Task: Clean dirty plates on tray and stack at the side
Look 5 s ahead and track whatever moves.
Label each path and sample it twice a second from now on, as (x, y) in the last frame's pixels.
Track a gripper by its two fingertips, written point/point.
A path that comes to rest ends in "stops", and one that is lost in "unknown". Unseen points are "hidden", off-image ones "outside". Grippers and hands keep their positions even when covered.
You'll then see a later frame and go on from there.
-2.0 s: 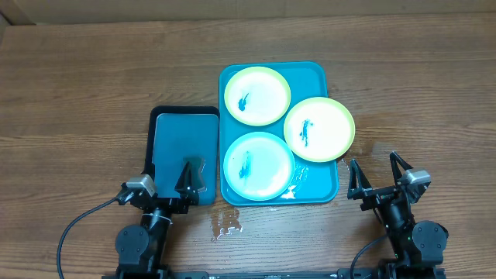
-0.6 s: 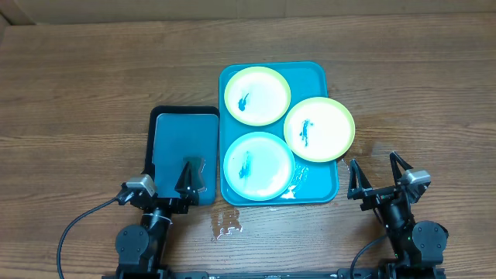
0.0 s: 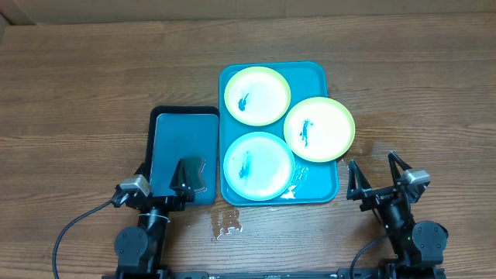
dark sponge: (195, 174) (195, 174) (195, 174) (195, 174) (195, 174) (195, 175) (194, 173) (191, 162) (198, 167) (228, 145) (248, 163)
robot's left gripper: (146, 165)/(180, 160) (149, 151)/(188, 159) (158, 142)/(199, 141) (164, 160)/(201, 154) (147, 160)/(181, 152) (175, 173)/(195, 168) (192, 180)/(192, 180) (191, 158)/(191, 158) (189, 169)/(190, 169) (242, 135)/(242, 135) (243, 155)/(243, 155)
robot's right gripper: (351, 162)/(389, 154) (343, 169)/(373, 156) (339, 134)/(368, 140) (284, 168)/(309, 168) (290, 168)/(290, 168) (291, 168)/(291, 168) (291, 168)/(292, 168) (292, 168)/(292, 168) (296, 168)/(297, 168) (294, 164)/(294, 164) (293, 163)/(293, 163)

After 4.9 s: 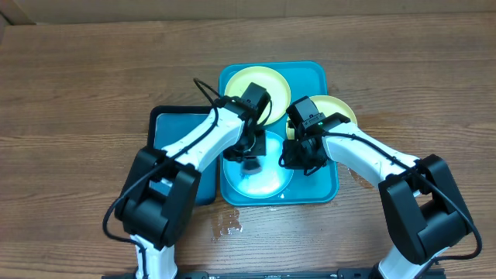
light blue plate: (258, 164) (258, 164) (258, 168) (255, 166) (260, 160) (260, 161) (254, 165) (255, 164) (257, 164) (252, 161) (231, 144)
dark sponge: (250, 164) (241, 160) (260, 177) (230, 168) (240, 153) (270, 166) (248, 170) (223, 156) (207, 145) (186, 176) (184, 171)
robot's left gripper: (249, 157)/(249, 157) (240, 155)/(240, 155) (263, 175)/(263, 175) (223, 163)/(223, 163) (243, 152)/(243, 152) (280, 167)/(281, 167) (239, 169)/(240, 169) (219, 154)/(219, 154) (198, 130)/(198, 130) (168, 171)/(193, 162) (143, 140)/(178, 124)
robot's right gripper: (294, 163)/(294, 163) (293, 164)/(293, 164) (294, 166)/(294, 166) (291, 166)/(291, 166) (295, 165)/(295, 165) (296, 165)/(296, 165) (291, 167)/(291, 167) (291, 167)/(291, 167) (292, 167)/(292, 167) (293, 167)/(293, 167) (281, 143)/(282, 143)

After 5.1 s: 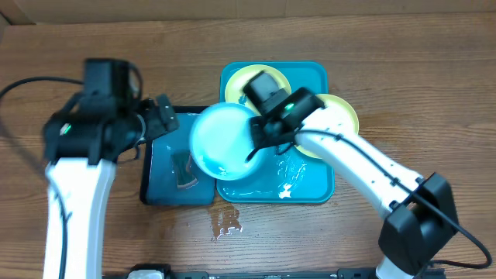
light blue plate: (227, 141) (178, 140) (181, 141) (181, 141) (193, 126) (249, 90) (341, 91) (400, 138) (386, 140) stops
robot's left gripper: (130, 135)/(171, 115) (111, 146)/(156, 124) (112, 148)/(157, 127) (82, 162)/(125, 130) (81, 163)/(125, 130) (81, 163)/(124, 130) (81, 163)/(124, 130) (82, 162)/(125, 129) (83, 160)/(127, 128) (87, 156)/(130, 125) (106, 154)/(147, 125)
robot's right gripper: (265, 135)/(265, 135) (222, 130)/(222, 130) (221, 135)/(221, 135) (225, 135)/(225, 135) (225, 134)/(225, 134) (284, 105)/(284, 105) (416, 104)/(416, 104) (419, 171)/(419, 171) (373, 133)/(396, 151) (355, 133)/(363, 136) (359, 143)/(359, 143)

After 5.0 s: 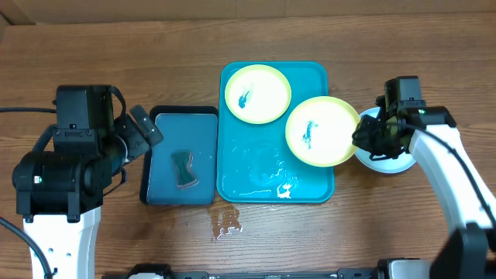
yellow-green plate with long smear: (323, 131) (303, 144) (286, 156) (279, 161) (279, 161) (279, 161) (279, 161) (278, 161) (277, 161) stops
dark sponge: (184, 170) (184, 170) (184, 171) (184, 165) (183, 154) (185, 144) (191, 136) (218, 135) (263, 147) (265, 155) (260, 162)
robot's left gripper: (106, 154)/(147, 125) (111, 170)/(152, 143) (153, 165)/(185, 154) (176, 179)/(189, 176) (184, 178)/(184, 178) (187, 142)/(187, 141) (192, 169)/(192, 169) (222, 121)/(222, 121) (260, 146)/(260, 146) (267, 154)/(267, 154) (253, 160)/(254, 160)
robot's right gripper: (359, 143)/(359, 143) (315, 162)/(315, 162) (314, 145)/(325, 147) (320, 155)/(332, 158) (321, 156)/(332, 158) (327, 159)/(339, 162) (326, 162)/(337, 166) (321, 153)/(331, 155) (315, 164)/(319, 165) (311, 152)/(321, 154) (309, 162)/(310, 162)

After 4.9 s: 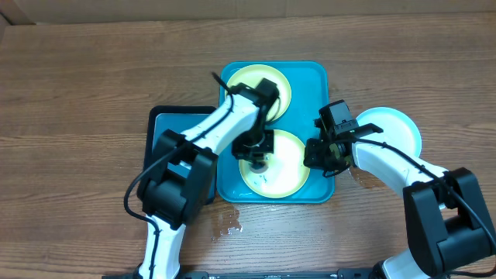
yellow-green plate with long smear: (274, 164) (274, 161) (274, 161) (275, 160) (276, 160) (275, 159) (273, 157) (277, 153) (277, 154) (273, 158) (270, 161)
dark sponge: (258, 163) (273, 157) (263, 157) (272, 157) (284, 168) (275, 172) (250, 164) (272, 154) (287, 158) (254, 153) (240, 150)
robot's left gripper: (257, 161)/(257, 161) (282, 158)/(282, 158) (267, 159)/(267, 159) (260, 159)/(260, 159) (297, 175)/(297, 175) (275, 180)/(276, 180) (244, 166)/(244, 166) (271, 152)/(271, 152) (292, 160)/(293, 160) (247, 150)/(247, 150) (231, 146)/(231, 146)

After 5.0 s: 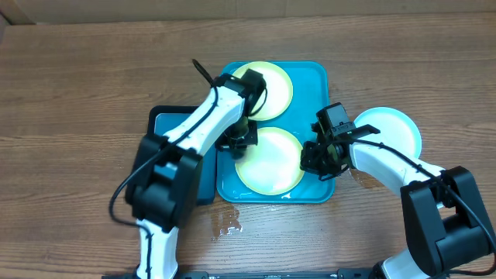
yellow-green plate with long smear: (270, 161) (271, 161) (271, 161) (271, 161) (270, 158) (269, 154) (259, 149) (208, 144) (182, 144) stops
dark sponge: (239, 151) (253, 139) (245, 164) (242, 153) (228, 153) (205, 160) (188, 165) hidden hidden hidden hidden
robot's left gripper: (233, 149)/(233, 149) (254, 138)/(255, 138) (239, 163)/(239, 163) (229, 158)/(229, 158) (198, 132)/(198, 132) (179, 172)/(197, 166) (135, 141)/(175, 118) (108, 151)/(152, 127) (106, 155)/(151, 131) stops
robot's right gripper: (306, 168)/(306, 168) (307, 168)/(307, 168) (306, 168)/(306, 168) (306, 168)/(306, 168) (306, 168)/(306, 168) (312, 173)/(312, 173) (292, 138)/(292, 138) (232, 127)/(233, 127) (222, 137)/(222, 137) stops

